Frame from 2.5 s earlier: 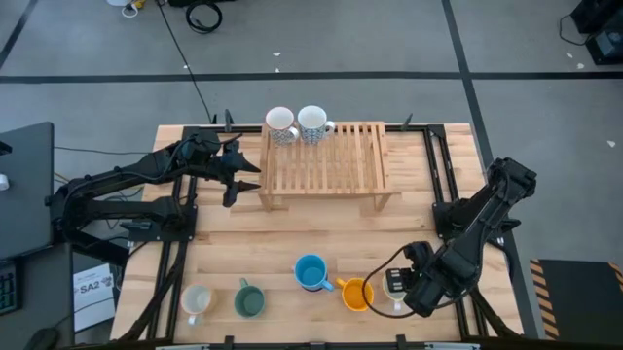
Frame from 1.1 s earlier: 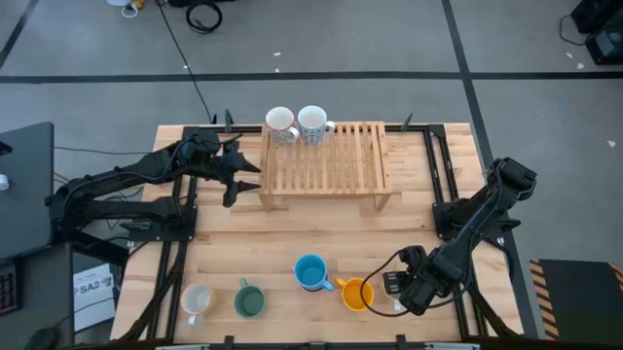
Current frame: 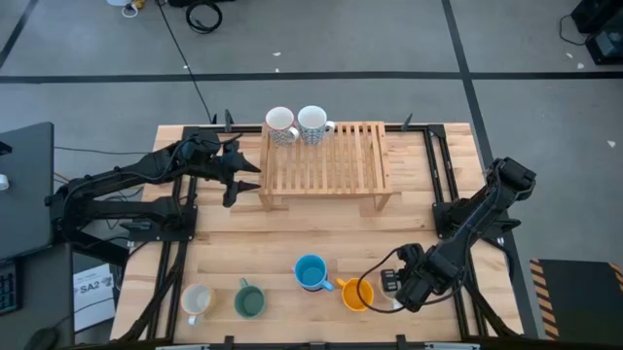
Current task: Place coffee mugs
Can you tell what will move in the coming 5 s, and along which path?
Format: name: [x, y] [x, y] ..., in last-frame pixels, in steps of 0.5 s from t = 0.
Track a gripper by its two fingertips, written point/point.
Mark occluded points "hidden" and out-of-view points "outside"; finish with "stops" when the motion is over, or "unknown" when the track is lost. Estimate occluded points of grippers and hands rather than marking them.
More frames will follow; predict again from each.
pink patterned mug: [394, 289] [396, 259] [397, 230] [382, 183] [364, 141] [358, 130] [355, 127] stops
robot's right gripper: [405, 283]/[408, 283] [404, 279]/[406, 279] [407, 233]/[409, 233] [397, 172]/[399, 172] [375, 131]/[376, 130] [365, 115]/[366, 114] [361, 108]/[361, 108] [361, 116]/[362, 115] stops

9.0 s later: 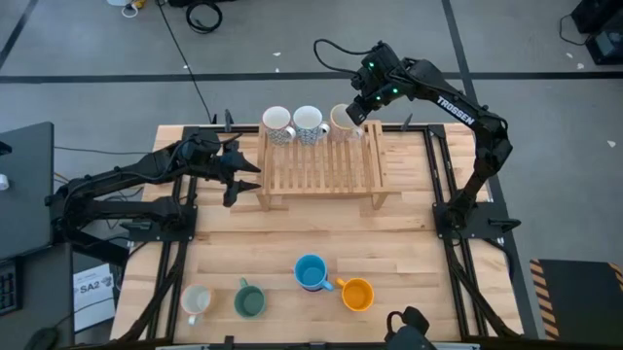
robot's left gripper: [261, 172]/[261, 186] [261, 172]/[261, 186] [261, 172]/[261, 186] [261, 167]/[260, 182] [234, 220]/[234, 232] [219, 258]/[217, 273] [204, 267]/[203, 284] [199, 275]/[197, 292] [206, 282]/[203, 299] [210, 288]/[206, 306] [214, 291]/[209, 308]
robot's right gripper: [350, 110]/[351, 109] [349, 112]/[352, 109] [345, 108]/[349, 104] [355, 99]/[359, 94] [349, 138]/[351, 131] [344, 171]/[345, 162] [346, 190]/[346, 181] [347, 195]/[346, 186] stops

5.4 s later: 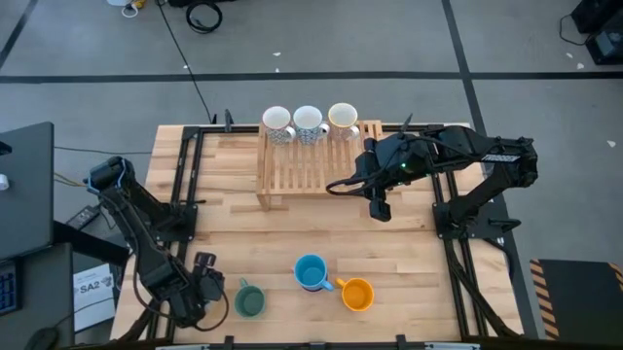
yellow patterned mug: [199, 300] [199, 299] [200, 296] [207, 279] [229, 245] [249, 195] [254, 183] [256, 181] stops
robot's left gripper: [213, 286]/[208, 302] [208, 283]/[206, 291] [210, 284]/[210, 286] [206, 260]/[206, 262] [230, 231]/[230, 233] [245, 182]/[246, 183] [246, 175]/[247, 175] stops
robot's right gripper: [347, 196]/[346, 186] [347, 196]/[346, 186] [347, 196]/[346, 186] [347, 196]/[346, 186] [346, 192]/[346, 183] [334, 184]/[335, 174] [293, 200]/[294, 191] [276, 193]/[279, 184] [275, 200]/[277, 191] [274, 201]/[277, 191] [273, 199]/[278, 183]

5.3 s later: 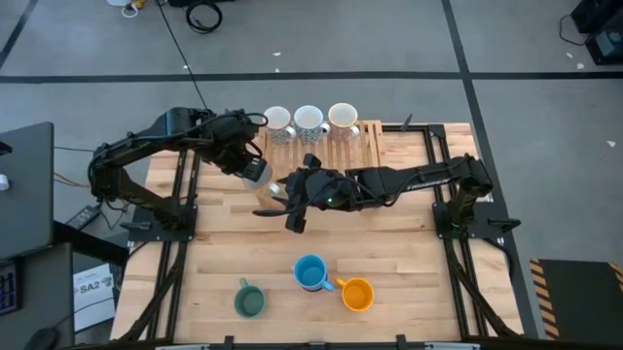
yellow patterned mug: [259, 176] [259, 175] [259, 175] [260, 175] [263, 175] [270, 173] [301, 156] [333, 145] [363, 143] [379, 149] [381, 128]
robot's left gripper: [252, 174]/[253, 174] [252, 175]/[254, 176] [252, 175]/[255, 176] [252, 175]/[255, 176] [253, 175]/[256, 177] [252, 174]/[259, 179] [238, 171]/[243, 176] [232, 165]/[236, 172] [236, 163]/[239, 171] [241, 168]/[243, 177] [242, 171]/[243, 180]
robot's right gripper: [273, 197]/[278, 181] [274, 192]/[278, 180] [275, 190]/[276, 185] [275, 189]/[277, 184] [277, 188]/[279, 183] [279, 189]/[281, 183] [291, 177]/[292, 174] [316, 171]/[316, 169] [349, 172]/[350, 170] [374, 177]/[373, 175] [374, 155]/[374, 153]

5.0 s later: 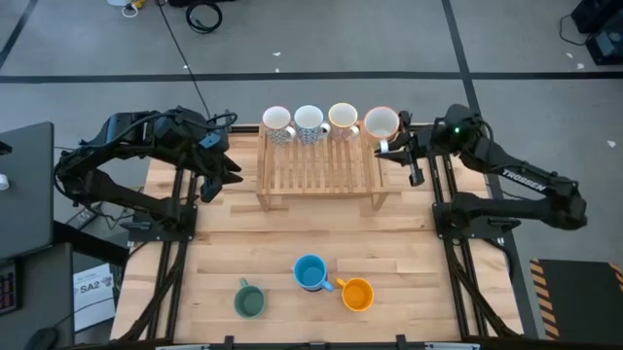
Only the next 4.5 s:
yellow patterned mug: [381, 128] [377, 117] [374, 115] stops
robot's right gripper: [374, 155]/[374, 153] [376, 140]/[376, 138] [378, 134]/[377, 132] [376, 136]/[375, 135] [373, 136]/[372, 135] [371, 134]/[370, 132] [372, 136]/[369, 132] [376, 132]/[372, 128] [377, 130]/[374, 127] [380, 128]/[377, 125]

